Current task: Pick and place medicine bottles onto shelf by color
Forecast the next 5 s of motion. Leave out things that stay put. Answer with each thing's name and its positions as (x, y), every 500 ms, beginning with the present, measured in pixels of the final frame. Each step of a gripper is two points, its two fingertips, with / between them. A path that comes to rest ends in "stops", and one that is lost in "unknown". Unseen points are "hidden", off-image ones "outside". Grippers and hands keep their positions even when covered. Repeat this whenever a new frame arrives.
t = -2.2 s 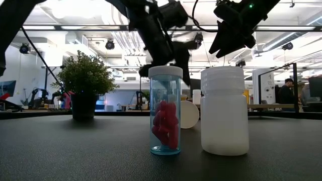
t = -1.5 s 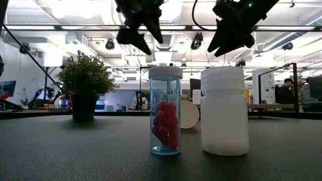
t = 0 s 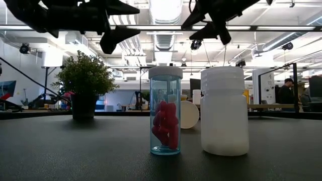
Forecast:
amber pill bottle with white cap: (177, 109) (177, 109) (177, 109) (177, 109) (177, 109) (177, 109) (177, 109) (177, 109) (177, 109) (177, 109) (164, 110)
left gripper: (140, 11)/(141, 31) (130, 8)/(134, 30) (126, 8)/(130, 30) (122, 7)/(128, 30) (122, 6)/(127, 30) (122, 8)/(127, 32) (120, 10)/(125, 34) (118, 12)/(123, 36) (117, 14)/(122, 38) (118, 16)/(122, 39) (120, 20)/(123, 42)
right gripper: (181, 28)/(189, 38) (186, 42)/(192, 51) (183, 48)/(190, 58) (180, 56)/(190, 67) (178, 68)/(193, 83) (177, 76)/(191, 87) (175, 82)/(189, 90) (172, 87)/(186, 94) (171, 91)/(184, 97) (173, 93)/(183, 97) (179, 74)/(188, 80)

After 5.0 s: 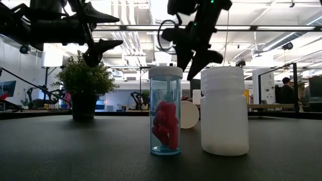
amber pill bottle with white cap: (164, 110) (159, 113) (159, 113) (159, 113) (159, 113) (160, 112) (160, 110) (159, 72) (155, 45) (155, 26) (159, 15)
left gripper: (120, 20)/(123, 42) (120, 21)/(123, 43) (119, 19)/(123, 42) (115, 12)/(120, 38) (112, 8)/(119, 36) (113, 8)/(119, 36) (113, 9)/(119, 37) (118, 11)/(123, 37) (129, 10)/(133, 29) (140, 21)/(140, 36) (146, 21)/(145, 35)
right gripper: (179, 74)/(188, 80) (180, 73)/(188, 76) (179, 72)/(184, 75) (171, 71)/(178, 75) (166, 85)/(176, 88) (166, 99)/(175, 102) (166, 110)/(174, 112) (161, 77)/(168, 76) (153, 49)/(161, 52) (152, 29)/(160, 34) (155, 16)/(162, 23)

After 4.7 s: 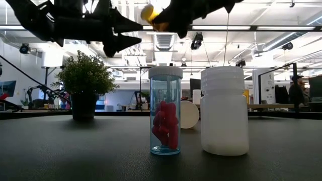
amber pill bottle with white cap: (155, 19) (162, 12) (168, 6) (159, 10) (158, 10) (158, 10) (158, 17) (158, 30) (155, 41) (151, 42) (147, 50)
left gripper: (143, 27)/(142, 40) (148, 17)/(147, 31) (153, 7)/(152, 22) (155, 0)/(154, 18) (157, 0)/(155, 19) (158, 1)/(154, 17) (158, 9)/(153, 23) (159, 22)/(153, 36) (157, 33)/(150, 46) (153, 33)/(145, 46) (150, 41)/(140, 52)
right gripper: (151, 22)/(160, 27) (157, 13)/(164, 20) (163, 5)/(168, 13) (152, 8)/(160, 19) (149, 8)/(158, 20) (149, 8)/(158, 20) (159, 8)/(166, 22) (177, 7)/(182, 25) (187, 10)/(192, 29) (185, 20)/(192, 37) (182, 20)/(186, 44)

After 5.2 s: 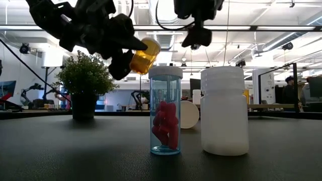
amber pill bottle with white cap: (145, 56) (146, 55) (148, 57) (149, 57) (149, 57) (149, 57) (149, 56) (150, 54) (150, 54) (150, 53) (161, 54)
left gripper: (148, 47)/(138, 56) (149, 46)/(139, 56) (151, 49)/(141, 58) (153, 49)/(143, 57) (153, 49)/(143, 57) (152, 49)/(143, 57) (153, 48)/(143, 57) (153, 46)/(144, 55) (153, 45)/(145, 54) (153, 44)/(146, 56) (154, 42)/(150, 60)
right gripper: (180, 18)/(182, 46) (164, 34)/(163, 57) (152, 35)/(159, 57) (151, 42)/(158, 57) (151, 43)/(158, 56) (150, 43)/(158, 56) (150, 42)/(159, 56) (150, 42)/(159, 54) (150, 41)/(159, 53) (150, 41)/(159, 53) (160, 43)/(169, 52)

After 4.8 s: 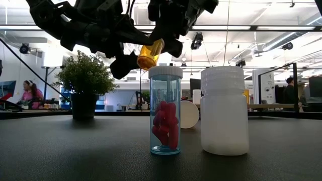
amber pill bottle with white cap: (150, 53) (177, 56) (211, 50) (250, 60) (262, 78) (259, 89) (257, 93) (255, 95) (254, 95) stops
left gripper: (153, 43)/(148, 60) (155, 40)/(153, 60) (154, 42)/(155, 63) (153, 47)/(155, 66) (154, 50)/(155, 67) (155, 48)/(156, 64) stops
right gripper: (150, 41)/(159, 52) (175, 46)/(184, 51) (208, 43)/(217, 43) (245, 55)/(256, 53) (256, 73)/(270, 72) (252, 85)/(267, 83) (250, 90)/(264, 88) (248, 92)/(261, 90) (247, 92)/(260, 90) (245, 92)/(259, 89) (242, 83)/(256, 81)

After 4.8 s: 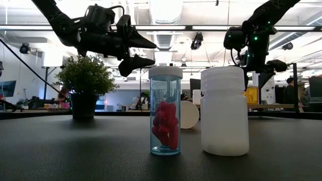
left gripper: (157, 46)/(155, 62) (156, 45)/(155, 62) (156, 44)/(155, 61) (149, 28)/(153, 48) (142, 13)/(150, 34) (133, 1)/(145, 25) (117, 5)/(130, 35) (101, 9)/(115, 44) (91, 21)/(103, 55) (87, 28)/(100, 60) (87, 29)/(100, 61)
right gripper: (245, 92)/(260, 89) (237, 70)/(251, 70) (229, 49)/(242, 50) (240, 39)/(255, 33) (250, 30)/(269, 16) (253, 24)/(273, 5) (223, 29)/(241, 19) (194, 34)/(209, 32) (183, 64)/(184, 57) (160, 68)/(154, 75) (161, 80)/(156, 88)

